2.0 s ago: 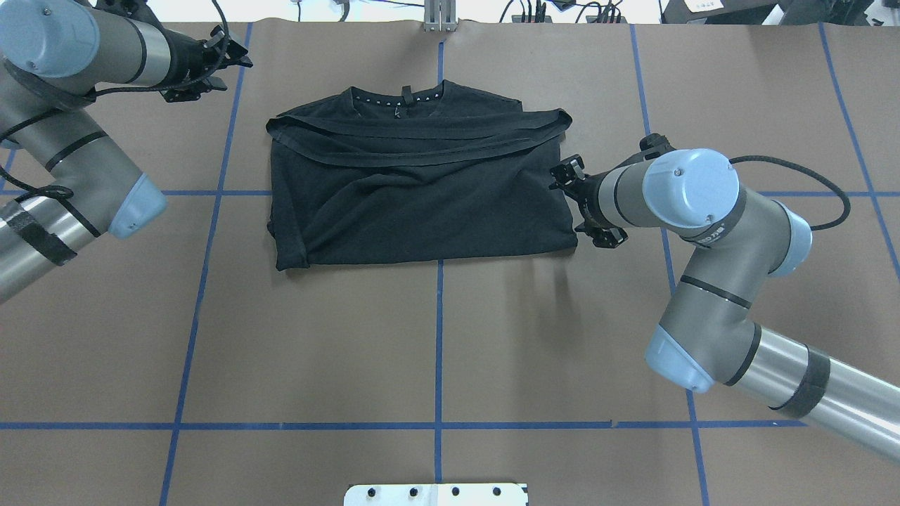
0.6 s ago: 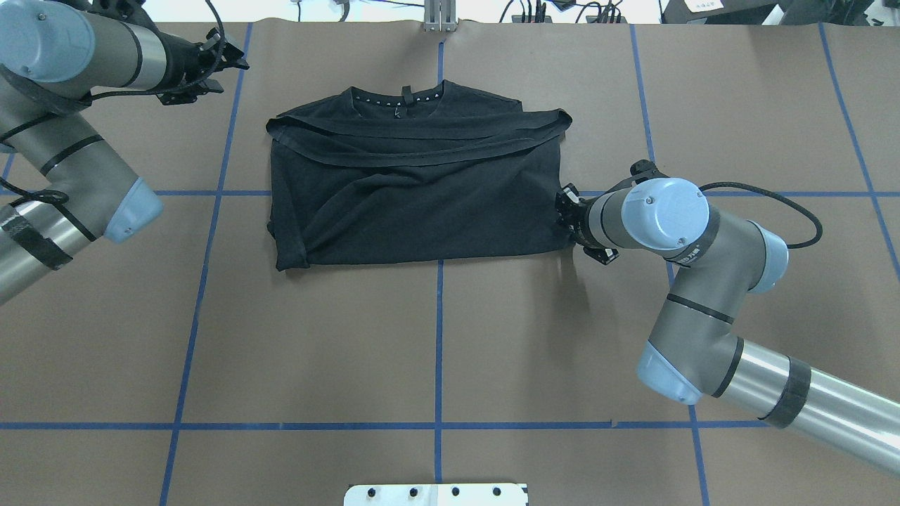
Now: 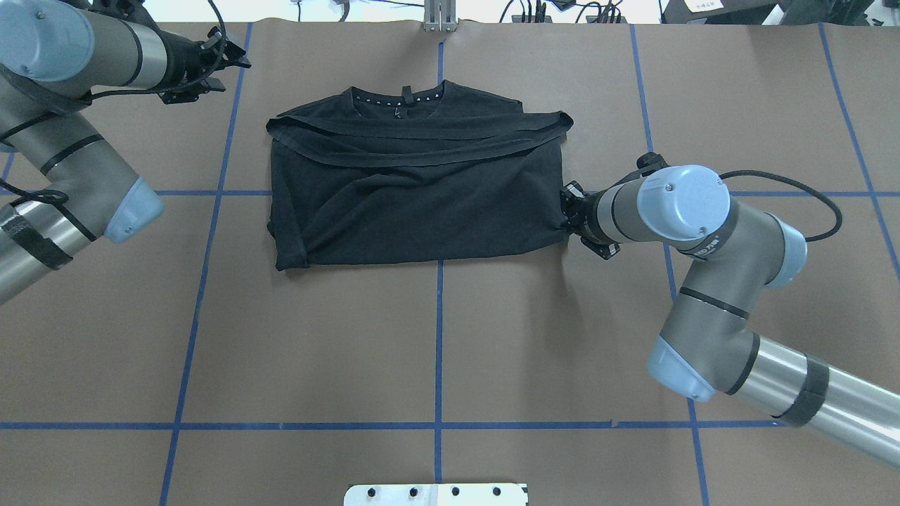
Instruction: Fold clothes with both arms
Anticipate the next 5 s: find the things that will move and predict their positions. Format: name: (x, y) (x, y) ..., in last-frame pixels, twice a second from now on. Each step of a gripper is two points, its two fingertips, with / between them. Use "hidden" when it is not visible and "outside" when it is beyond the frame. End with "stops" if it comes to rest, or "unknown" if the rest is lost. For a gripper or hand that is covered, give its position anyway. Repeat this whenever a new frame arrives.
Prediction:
black t-shirt: (418, 179) (454, 220) (458, 288) (458, 318) (458, 318) (458, 318) (458, 318) (457, 315) (449, 299) (424, 261) (416, 249)
robot's left gripper: (225, 86)/(249, 64) (228, 85)/(252, 64) (233, 81)/(257, 59) (244, 95)/(268, 71) (261, 194)/(290, 176) (278, 255)/(309, 241) (288, 267)/(317, 255) (302, 253)/(313, 249) (301, 202)/(302, 201) (326, 121)/(328, 120) (307, 99)/(338, 90)
robot's right gripper: (581, 228)/(582, 230) (606, 285)/(607, 287) (522, 443)/(525, 446) (497, 402)/(534, 449) (524, 276)/(559, 334) (532, 231)/(564, 284) (533, 232)/(565, 284) (535, 234)/(568, 286) (537, 235)/(569, 287) (535, 234)/(567, 286) (507, 228)/(539, 281)

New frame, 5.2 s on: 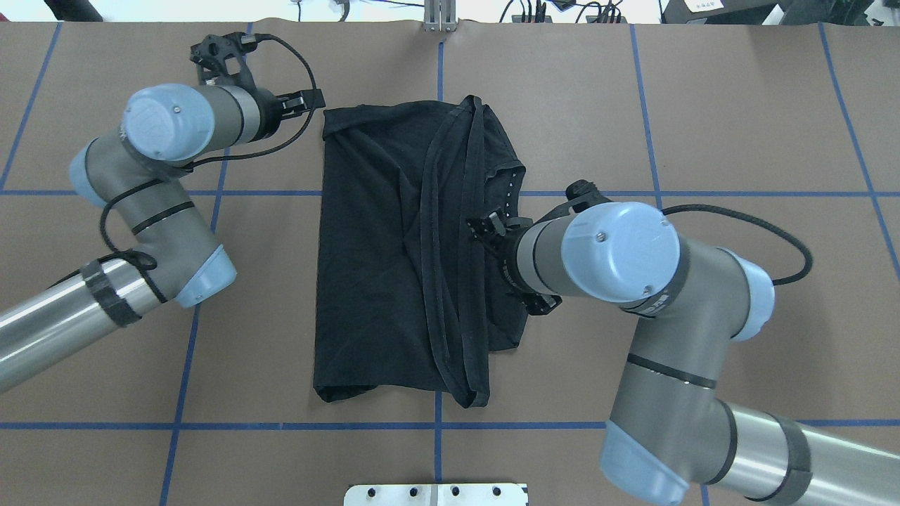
robot's left gripper: (274, 115)/(316, 103) (223, 138)/(271, 126) (216, 143)/(264, 131) stops
robot's right gripper: (476, 242)/(511, 290) (431, 315)/(483, 331) (434, 354)/(459, 345) (431, 361)/(452, 350) (431, 356)/(449, 347) (447, 351)/(447, 351) (491, 346)/(491, 346) (524, 348)/(525, 348) (507, 349)/(531, 343) (489, 333)/(519, 342) (508, 329)/(531, 346)

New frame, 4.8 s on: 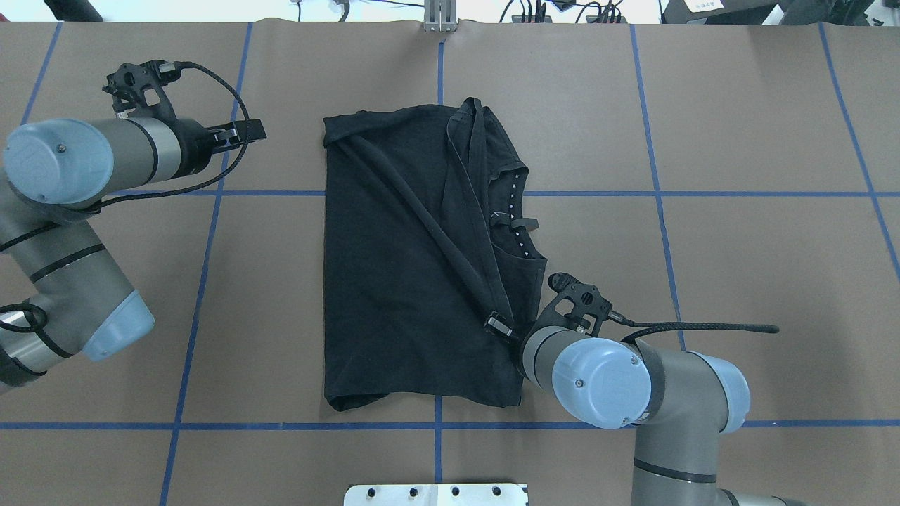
robot's left gripper: (215, 146)/(263, 133) (215, 145)/(263, 132) (215, 145)/(263, 131) (213, 146)/(261, 132) (211, 148)/(259, 134) (210, 148)/(258, 134) (211, 148)/(259, 134) (223, 159)/(268, 138) (285, 257)/(317, 220) (312, 364)/(338, 324) (328, 414)/(353, 379)
robot's right gripper: (497, 328)/(523, 345) (511, 335)/(534, 352) (506, 348)/(530, 365) (510, 342)/(530, 357) (514, 334)/(533, 348) (509, 337)/(528, 350) (512, 341)/(513, 341) (520, 340)/(521, 341) (528, 344)/(529, 345) stops

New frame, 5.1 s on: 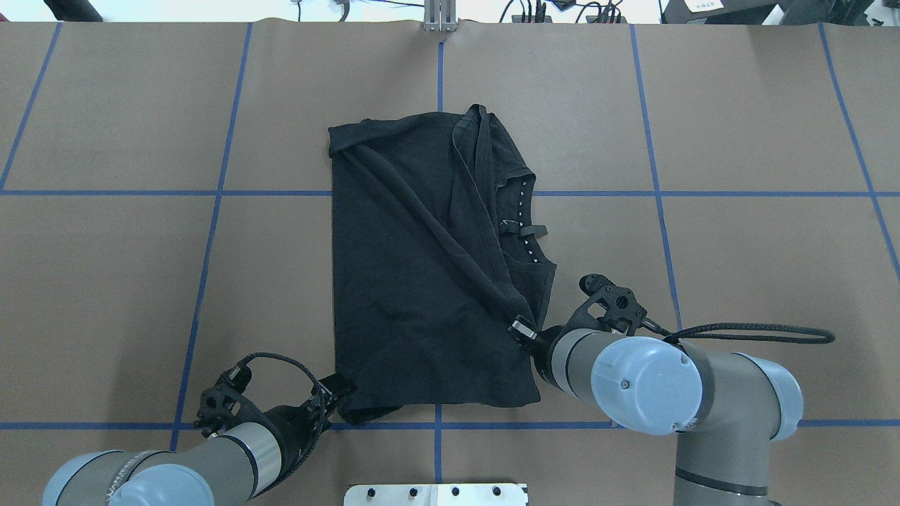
black t-shirt: (435, 263) (435, 263) (435, 263) (435, 263) (437, 265) (435, 258) (434, 251) (432, 244) (427, 234) (419, 214) (419, 214)
robot's left gripper: (329, 418)/(354, 384) (334, 424)/(355, 394) (340, 423)/(358, 398) (350, 410)/(351, 409) (353, 408)/(354, 407) (349, 408)/(350, 407) (338, 316)/(338, 314) (329, 235)/(330, 234) (324, 161)/(325, 160) (297, 111)/(312, 92) (283, 105)/(313, 66)
robot's right gripper: (528, 344)/(529, 344) (528, 344)/(529, 344) (529, 344)/(529, 344) (529, 344)/(530, 345) (532, 345)/(533, 345) (544, 356)/(545, 357) (528, 276)/(529, 277) (517, 220)/(517, 221) (503, 188)/(504, 189) (490, 130)/(505, 143) (493, 90)/(530, 122)

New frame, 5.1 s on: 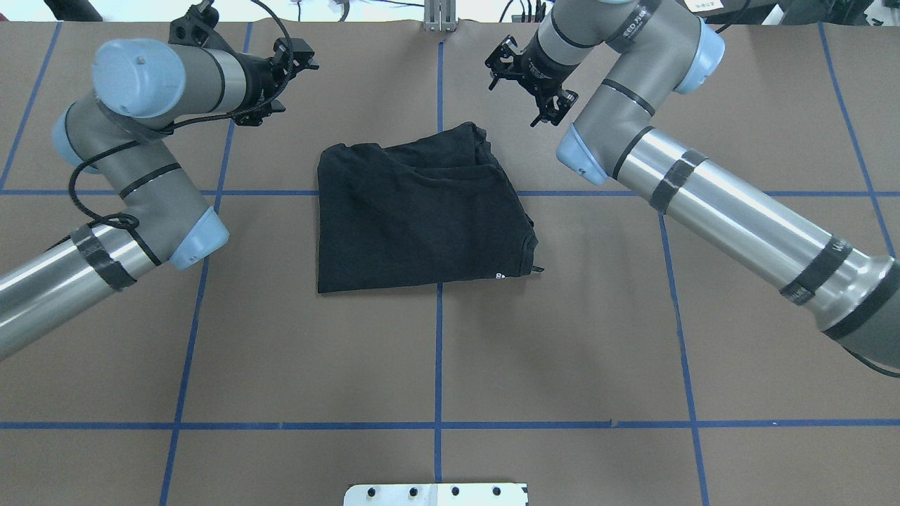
robot's left gripper: (282, 105)/(313, 67) (209, 132)/(251, 114) (53, 132)/(101, 147) outside outside outside outside stops
robot's right gripper: (497, 91)/(535, 123) (578, 108)/(620, 133) (685, 126)/(742, 128) (811, 173)/(870, 169) outside outside outside outside outside outside outside

